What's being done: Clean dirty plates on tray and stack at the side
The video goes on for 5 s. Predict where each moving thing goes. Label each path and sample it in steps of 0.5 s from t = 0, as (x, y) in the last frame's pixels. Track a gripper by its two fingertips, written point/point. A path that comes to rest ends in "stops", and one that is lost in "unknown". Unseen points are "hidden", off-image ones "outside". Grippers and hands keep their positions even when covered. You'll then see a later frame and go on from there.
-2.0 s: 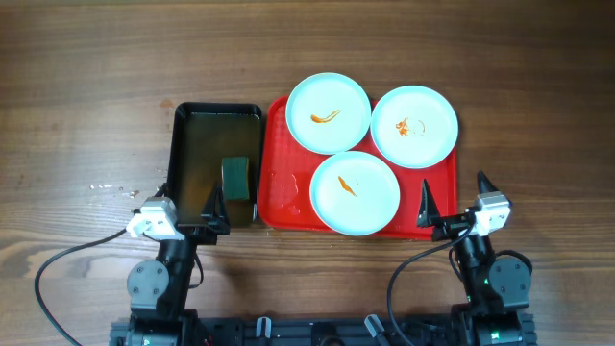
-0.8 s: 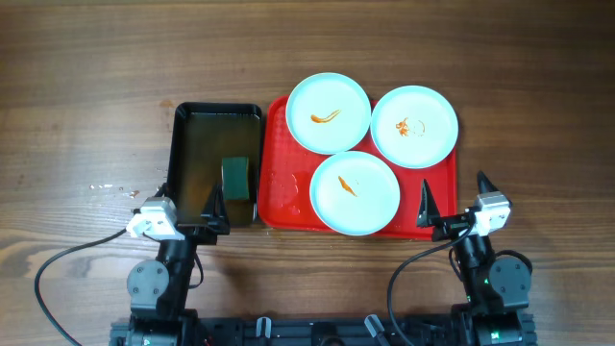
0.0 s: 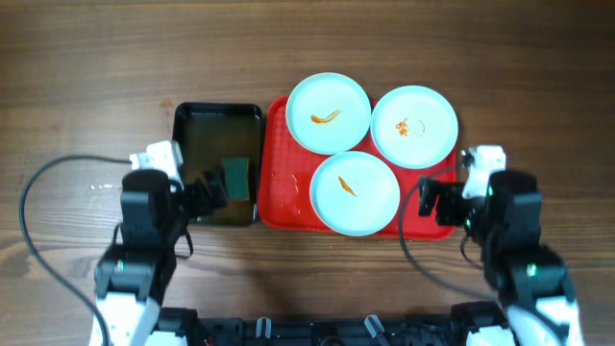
green and yellow sponge: (235, 178) (235, 178) (236, 178) (236, 179) (236, 180) (236, 181) (236, 177) (236, 170) (251, 167) (323, 176) (346, 173)
robot's left gripper: (173, 178)/(220, 169) (189, 146)/(234, 138) (222, 168)/(252, 165) (229, 182)/(252, 180) (240, 181)/(240, 181) (240, 180)/(240, 180) (240, 180)/(240, 180) (238, 168)/(238, 168) (240, 165)/(241, 165) (338, 139)/(339, 139) (358, 189)/(358, 189)
robot's right gripper: (420, 178)/(469, 179) (400, 169)/(444, 169) (399, 169)/(442, 169) (399, 169)/(442, 169) (399, 169)/(442, 169) (396, 196)/(408, 199) (393, 194)/(395, 194) stops

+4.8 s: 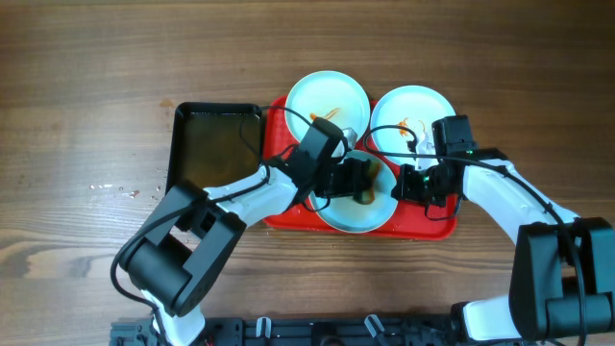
light blue plate with short sauce smear: (354, 191) (352, 189) (350, 187) (350, 187) (350, 187) (350, 187) (349, 187) (348, 186) (348, 186) (346, 186) (351, 177)
green and yellow sponge: (366, 181) (315, 161) (264, 142) (247, 167) (236, 182) stops
robot's left gripper: (370, 182)/(370, 182) (338, 180)/(338, 180) (271, 156)/(272, 156) (226, 182)/(249, 179) (238, 168)/(238, 168) (241, 178)/(241, 178) (242, 192)/(243, 192) (219, 176)/(252, 172) stops
robot's right gripper: (393, 194)/(393, 194) (392, 195)/(392, 195) (392, 195)/(392, 195) (392, 195)/(392, 195) (392, 196)/(392, 196) (392, 196)/(392, 196) (392, 197)/(392, 197) (395, 186)/(395, 186) (397, 182)/(407, 184) (385, 189)/(385, 189) (399, 175)/(399, 175)

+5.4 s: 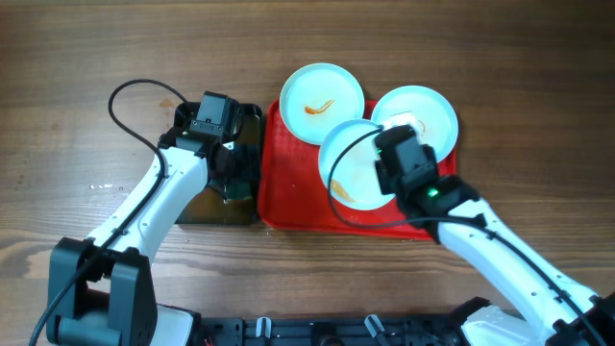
light blue plate with short sauce smear: (360, 164) (360, 131) (390, 136) (522, 154) (504, 156) stops
light blue plate with sauce squiggles: (414, 127) (414, 127) (414, 127) (414, 127) (414, 127) (414, 127) (388, 177) (353, 180) stops
robot's left gripper: (217, 174)/(255, 169) (217, 174)/(255, 169) (217, 174)/(255, 169) (216, 174)/(255, 169) (216, 173)/(256, 167) (216, 173)/(256, 167) (216, 172)/(257, 167) (216, 172)/(257, 167) (224, 181)/(259, 176) (214, 179)/(249, 168) (226, 184)/(250, 177)
robot's right gripper: (402, 155)/(403, 154) (388, 114)/(388, 114) (427, 129)/(427, 129) (554, 185)/(555, 186) (479, 135)/(493, 149) (433, 155)/(441, 163) (423, 201)/(423, 201) (393, 188)/(393, 189) stops

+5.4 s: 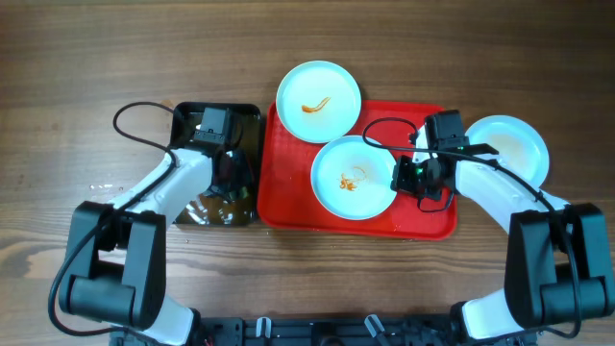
green and yellow sponge: (231, 180) (239, 163) (231, 131) (226, 115) (234, 133) (247, 162) (296, 164) (353, 160) (356, 164) (360, 169) (352, 168)
robot's left gripper: (238, 180)/(238, 180) (237, 162)/(237, 162) (231, 132)/(231, 132) (225, 118)/(225, 118) (228, 134)/(228, 134) (258, 164)/(258, 164) (257, 143)/(257, 143) (353, 157)/(353, 157) (372, 173)/(372, 173) (372, 172)/(373, 172) (350, 177)/(350, 177)

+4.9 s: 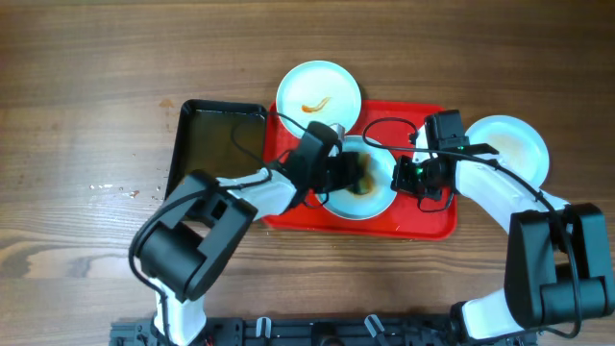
light blue plate with sauce squiggles: (355, 178) (355, 178) (355, 178) (355, 178) (355, 178) (355, 178) (355, 178) (355, 177) (357, 177) (373, 165) (389, 154)
green and yellow sponge: (362, 173) (311, 148) (338, 162) (331, 166) (287, 147) (268, 159) (248, 172) (240, 178) stops
robot's left gripper: (362, 174)/(362, 174) (313, 148)/(313, 148) (339, 160)/(339, 160) (338, 163)/(338, 163) (263, 152)/(263, 152) (228, 178)/(251, 176) (241, 187)/(244, 186) (241, 165)/(246, 165) (222, 178)/(253, 173) stops
robot's right gripper: (395, 186)/(395, 186) (395, 186)/(395, 186) (395, 186)/(395, 186) (395, 186)/(395, 186) (395, 185)/(395, 186) (395, 186)/(395, 186) (395, 186)/(395, 186) (395, 186)/(395, 186) (396, 178)/(397, 179) (407, 172)/(408, 172) (437, 153)/(437, 153)

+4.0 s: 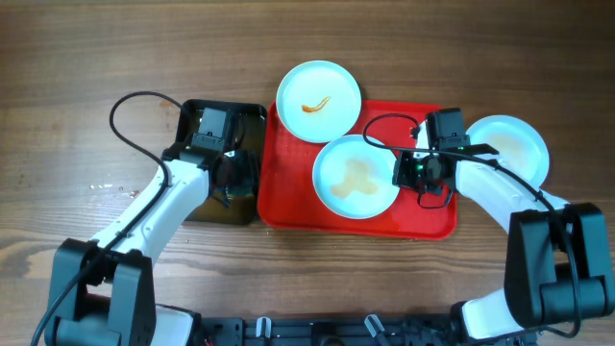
light blue plate with sauce squiggles: (357, 177) (373, 165) (389, 154) (388, 129) (425, 130) (489, 149) (502, 153) stops
light blue plate with curved sauce streak: (318, 102) (316, 101) (314, 100) (313, 100) (313, 100) (313, 100) (313, 100) (313, 100) (323, 116) (339, 143) (342, 155)
robot's right gripper: (396, 178)/(397, 179) (407, 172)/(408, 172) (437, 153)/(437, 153) (414, 107)/(414, 107) (496, 132)/(497, 132) (552, 167)/(555, 171) (455, 143)/(464, 151) (368, 85)/(387, 83) (344, 117)/(350, 118) (380, 145)/(380, 145) (383, 171)/(383, 171)

